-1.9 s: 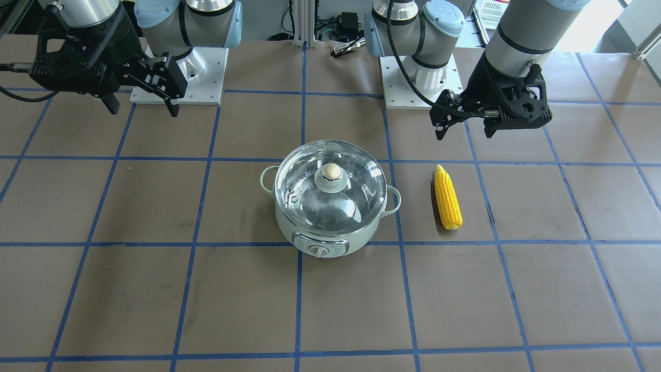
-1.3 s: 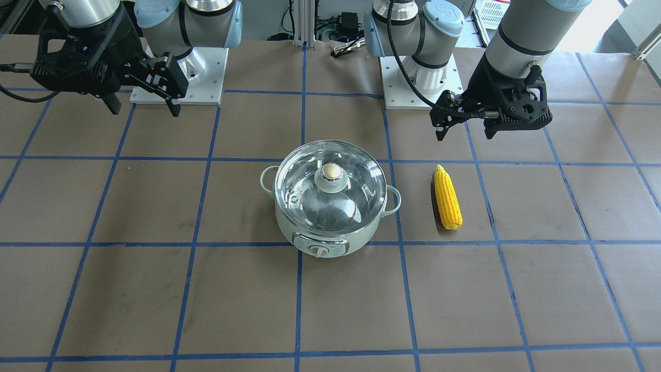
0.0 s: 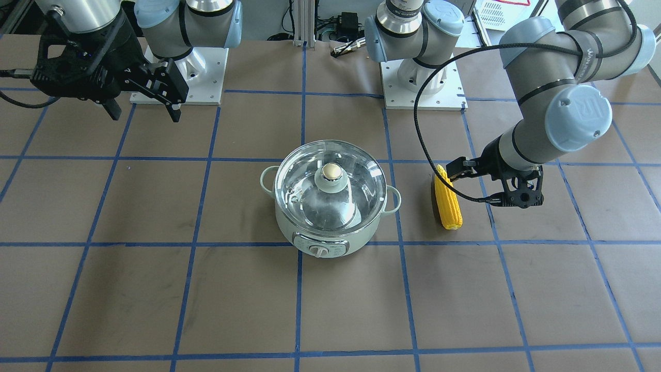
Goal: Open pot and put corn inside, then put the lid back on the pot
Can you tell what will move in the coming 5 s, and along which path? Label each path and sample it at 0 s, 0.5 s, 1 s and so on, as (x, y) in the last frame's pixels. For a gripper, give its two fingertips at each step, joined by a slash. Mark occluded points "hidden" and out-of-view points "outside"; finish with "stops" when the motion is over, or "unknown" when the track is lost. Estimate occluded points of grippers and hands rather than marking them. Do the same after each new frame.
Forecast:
glass pot lid: (330, 184) (330, 184) (330, 184) (330, 184) (330, 184) (330, 184) (330, 184) (317, 179) (255, 157) (193, 135) (167, 125)
yellow corn cob: (447, 197) (447, 197) (447, 197) (448, 197) (455, 191) (462, 186) (479, 177) (493, 166) (450, 163) (407, 159) (378, 167)
robot's left gripper: (491, 176)/(453, 178) (480, 192)/(445, 193) (472, 198)/(438, 199) (466, 199)/(433, 200) (458, 200)/(435, 201) (461, 196)/(446, 197) (485, 179)/(471, 179) (511, 165)/(497, 167) (494, 155)/(480, 156) (422, 151)/(408, 152) (371, 157)/(356, 156)
robot's right gripper: (175, 119)/(120, 116) (185, 126)/(129, 124) (278, 165)/(228, 163) (337, 186)/(292, 183) (347, 189)/(305, 185) (346, 186)/(309, 183) (336, 183)/(314, 181) (335, 179)/(312, 177) (264, 152)/(237, 150) (179, 118)/(150, 116) (173, 114)/(144, 113)

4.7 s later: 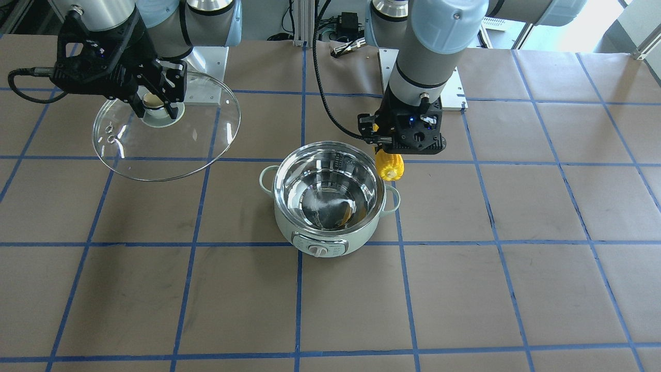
glass pot lid: (166, 125) (167, 125) (167, 124) (167, 124) (178, 128) (208, 140) (237, 151) (261, 160) (293, 171) (324, 182) (330, 184)
yellow corn cob: (388, 158) (369, 175) (350, 191) (334, 204) stops
robot's left gripper: (395, 151)/(380, 151) (359, 168)/(345, 166) (345, 187)/(332, 185) (351, 193)/(328, 191) (379, 185)/(337, 183) (416, 178)/(369, 178) (475, 163)/(423, 163) (488, 154)/(434, 155) (487, 146)/(433, 147) (481, 147)/(428, 147) (473, 149)/(421, 147)
robot's right gripper: (174, 115)/(144, 113) (173, 114)/(144, 113) (174, 114)/(145, 113) (174, 114)/(145, 112) (174, 114)/(145, 112) (177, 116)/(149, 114) (252, 145)/(225, 144) (319, 165)/(294, 164) (335, 175)/(312, 173) (338, 179)/(316, 178) (337, 180)/(315, 178)

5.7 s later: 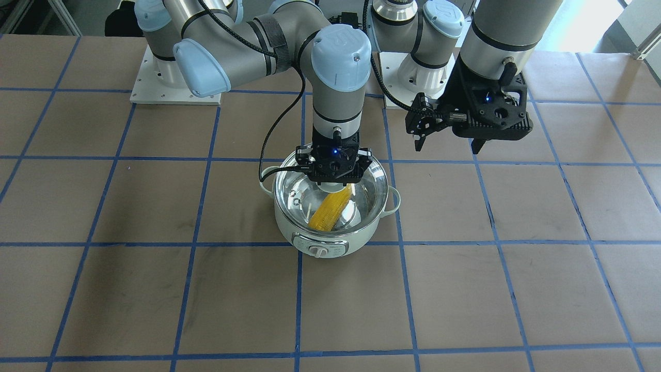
robot's right gripper: (340, 185)/(318, 184) (341, 186)/(318, 185) (340, 187)/(318, 185) (340, 187)/(318, 185) (339, 187)/(318, 185) (339, 187)/(317, 185) (339, 186)/(317, 184) (339, 185)/(318, 184) (341, 186)/(316, 184) (337, 181)/(304, 179) (275, 144)/(223, 141)

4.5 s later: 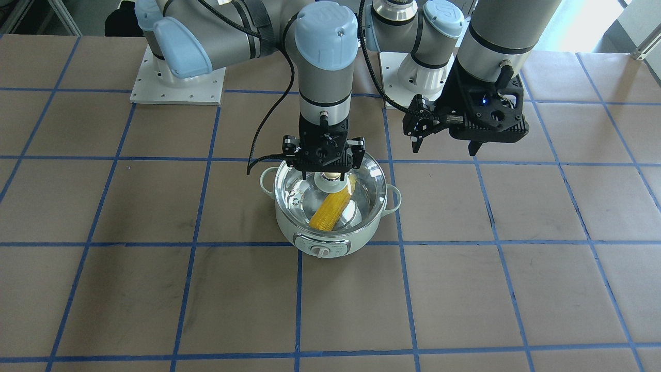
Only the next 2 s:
robot's right gripper: (338, 182)/(305, 180) (279, 146)/(228, 143) (192, 130)/(136, 123) (183, 128)/(128, 121) (184, 128)/(129, 121)

